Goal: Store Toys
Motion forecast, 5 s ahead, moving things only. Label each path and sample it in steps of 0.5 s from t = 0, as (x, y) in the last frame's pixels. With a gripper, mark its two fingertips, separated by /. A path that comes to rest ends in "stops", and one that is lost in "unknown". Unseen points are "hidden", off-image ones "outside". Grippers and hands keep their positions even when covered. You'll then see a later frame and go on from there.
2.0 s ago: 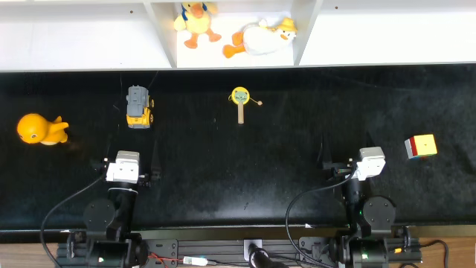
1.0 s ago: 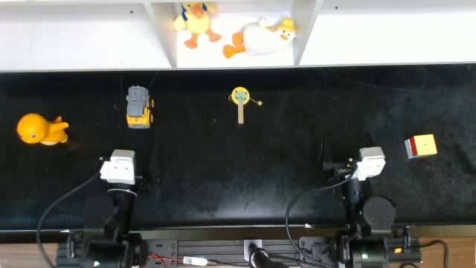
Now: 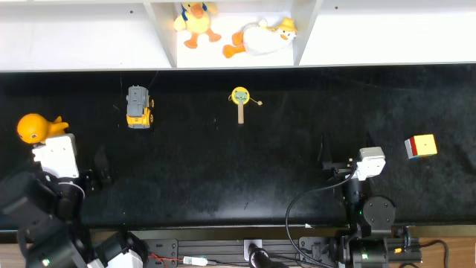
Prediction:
orange dinosaur toy: (42, 130) (42, 130) (42, 130) (42, 130) (42, 130) (42, 130) (51, 120) (37, 94) (30, 68) (38, 53) (41, 48)
robot's left gripper: (59, 152)/(103, 146) (43, 138)/(84, 131) (20, 144)/(63, 135) (8, 137)/(51, 128) (11, 141)/(50, 131) (24, 131)/(45, 127) (43, 123)/(45, 123) (26, 97)/(29, 96) (24, 70)/(26, 70) (32, 53)/(34, 53) (33, 48)/(35, 48)

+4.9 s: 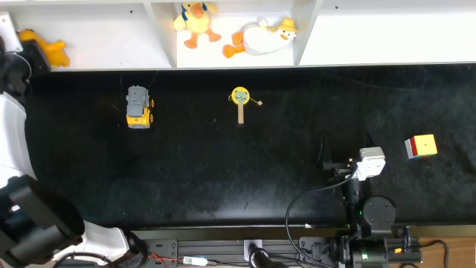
robot's left gripper: (33, 48)/(35, 48) (33, 49)/(35, 48) (38, 44)/(41, 44) (23, 50)/(55, 40) (29, 55)/(66, 44) (22, 67)/(64, 56) (67, 131)/(106, 120) (106, 136)/(142, 130) (108, 131)/(143, 124) (117, 127)/(151, 123) (117, 111)/(152, 112)

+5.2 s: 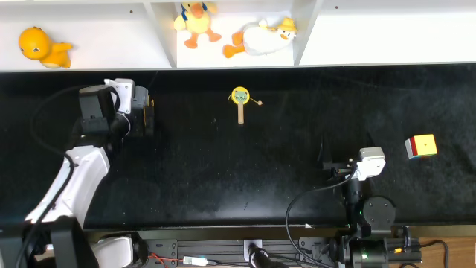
gray and yellow toy truck: (139, 107) (138, 107) (137, 107) (133, 116) (127, 103) (123, 76) (125, 61) (126, 48) stops
robot's left gripper: (118, 109)/(153, 111) (124, 104)/(149, 106) (127, 104)/(144, 105) (122, 113)/(140, 115) (114, 98)/(133, 99) (113, 64)/(132, 65) (116, 46)/(134, 46) (107, 43)/(143, 45) (96, 55)/(135, 56) (105, 121)/(144, 122) (105, 116)/(149, 124)

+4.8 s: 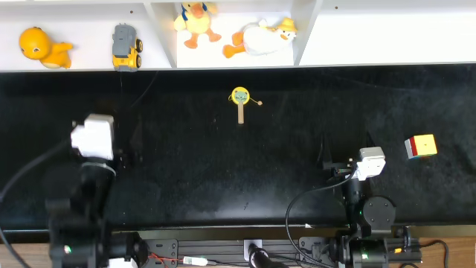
robot's left gripper: (95, 113)/(140, 119) (116, 129)/(158, 136) (116, 136)/(156, 140) stops
robot's right gripper: (326, 135)/(367, 131) (326, 135)/(367, 131) (326, 135)/(367, 131) (326, 135)/(367, 131) (326, 135)/(367, 131) (320, 139)/(359, 134) (301, 130)/(339, 122) (256, 107)/(295, 103) (220, 104)/(256, 100) (219, 107)/(252, 104) (226, 107)/(256, 105)

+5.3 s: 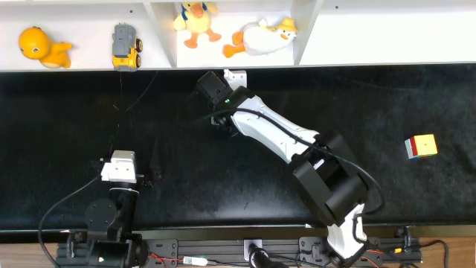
yellow rattle drum with wooden handle: hidden hidden hidden hidden hidden (337, 72) (327, 44) (325, 35) stops
robot's right gripper: (226, 112)/(255, 110) (242, 116)/(243, 116) (245, 119)/(247, 118) (283, 136)/(286, 136) (341, 118)/(344, 118) (342, 88)/(345, 88) (333, 64)/(337, 63) (331, 48)/(334, 47) (322, 52)/(341, 48) (327, 103)/(366, 95) (336, 107)/(379, 100)

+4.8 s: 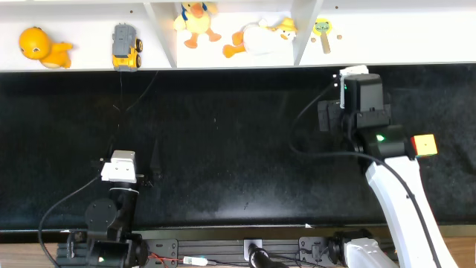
robot's right gripper: (332, 109)/(374, 102) (336, 106)/(380, 100) (336, 107)/(379, 100) (375, 132)/(417, 130) (401, 157)/(444, 157) (422, 165)/(466, 168) (414, 163)/(453, 164) (415, 153)/(454, 149) (414, 156)/(452, 150) (412, 153)/(445, 149) (412, 150)/(432, 148)

